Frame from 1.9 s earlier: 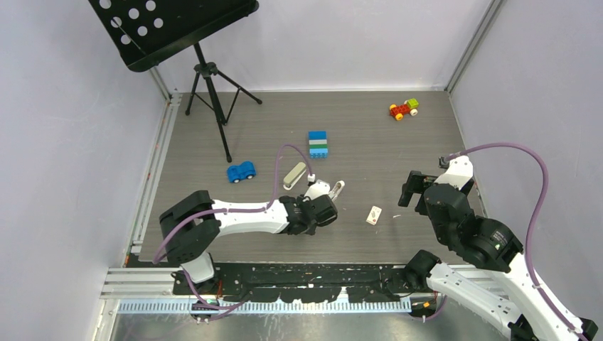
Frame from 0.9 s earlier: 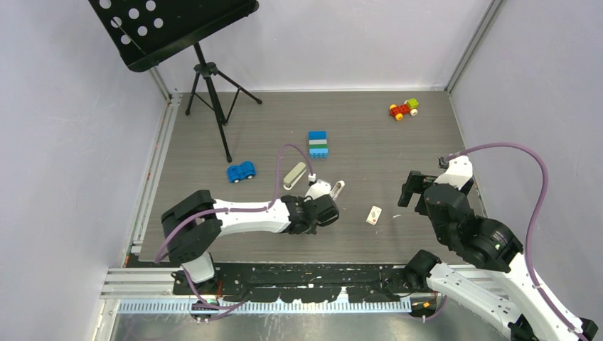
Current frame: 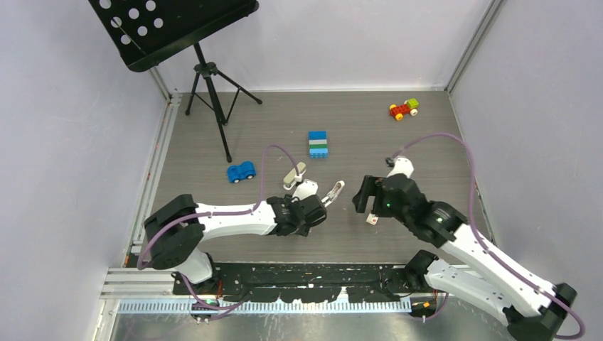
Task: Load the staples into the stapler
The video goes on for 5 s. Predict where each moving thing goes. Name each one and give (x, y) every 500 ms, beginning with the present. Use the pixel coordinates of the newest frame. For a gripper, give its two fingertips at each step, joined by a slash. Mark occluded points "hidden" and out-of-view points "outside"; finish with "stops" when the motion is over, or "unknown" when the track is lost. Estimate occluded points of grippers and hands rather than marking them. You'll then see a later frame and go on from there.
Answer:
robot's left gripper: (289, 220)/(302, 225) (283, 221)/(291, 222) (293, 222)/(298, 222) (295, 222)/(295, 222) (299, 224)/(299, 224) (303, 225)/(304, 225) (303, 225)/(303, 225) (298, 223)/(299, 223) (279, 220)/(284, 220) (269, 214)/(284, 215) (280, 219)/(291, 221)
robot's right gripper: (354, 199)/(379, 201) (322, 212)/(339, 214) (314, 216)/(330, 218) (313, 217)/(329, 219) (315, 217)/(331, 219) (316, 216)/(333, 218) stops

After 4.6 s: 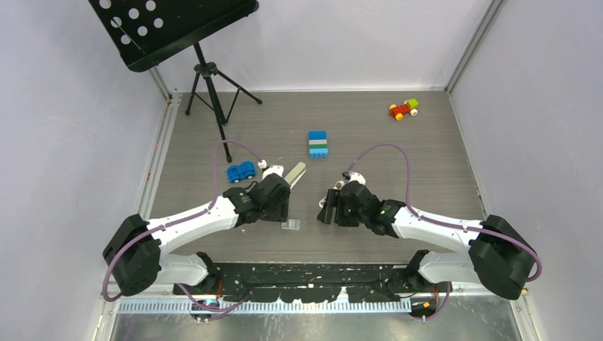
robot's left gripper: (271, 213)/(286, 214) (281, 219)/(290, 221) (287, 218)/(292, 219) (287, 219)/(293, 220) (289, 221)/(293, 221) (290, 217)/(293, 218) (303, 206)/(306, 207) (326, 200)/(328, 202) (329, 198)/(331, 200) stops
robot's right gripper: (319, 217)/(336, 219) (320, 217)/(337, 219) (319, 217)/(339, 219) (320, 215)/(341, 217) (321, 215)/(343, 217) (323, 214)/(344, 217) (333, 207)/(356, 209) (354, 199)/(379, 204) (362, 198)/(387, 203) stops

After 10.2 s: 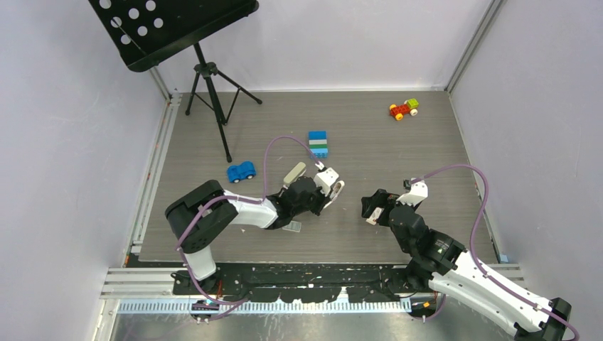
robot's left gripper: (328, 196)/(330, 198) (327, 196)/(329, 198) (321, 194)/(331, 203) (309, 198)/(320, 208) (313, 201)/(321, 209) (318, 202)/(323, 207) (320, 201)/(324, 205) (322, 200)/(325, 203) (316, 201)/(325, 208) (303, 201)/(319, 214) (277, 201)/(298, 215)
robot's right gripper: (363, 199)/(388, 204) (363, 199)/(388, 204) (361, 202)/(387, 206) (348, 188)/(374, 192) (337, 179)/(357, 182) (334, 184)/(342, 185) (332, 186)/(339, 186) (326, 195)/(338, 194) (325, 206)/(342, 205) (329, 194)/(346, 194) (331, 194)/(340, 193)

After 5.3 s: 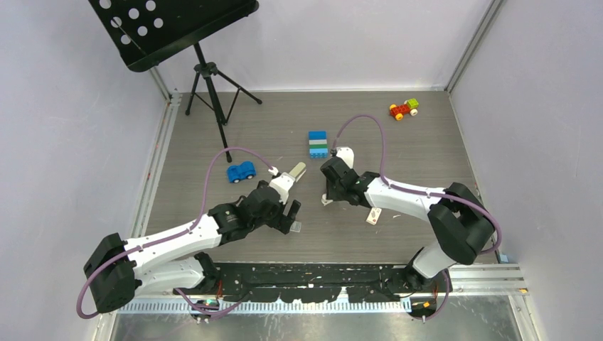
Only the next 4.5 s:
small white stapler: (329, 197) (326, 197) (327, 199) (326, 200) (323, 196) (313, 185) (309, 181) stops
robot's left gripper: (273, 205)/(294, 218) (270, 206)/(292, 219) (261, 198)/(285, 210) (237, 191)/(264, 206) (228, 190)/(256, 205) (216, 188)/(246, 199) (207, 186)/(238, 194) (195, 186)/(227, 191) (180, 187)/(213, 187) (188, 184)/(221, 186)
robot's right gripper: (329, 193)/(338, 192) (329, 190)/(336, 189) (323, 189)/(340, 188) (323, 197)/(336, 199) (325, 200)/(331, 201) (308, 183)/(314, 183) (307, 178)/(327, 177) (367, 152)/(399, 159) (440, 163)/(473, 178) (454, 170)/(486, 186)

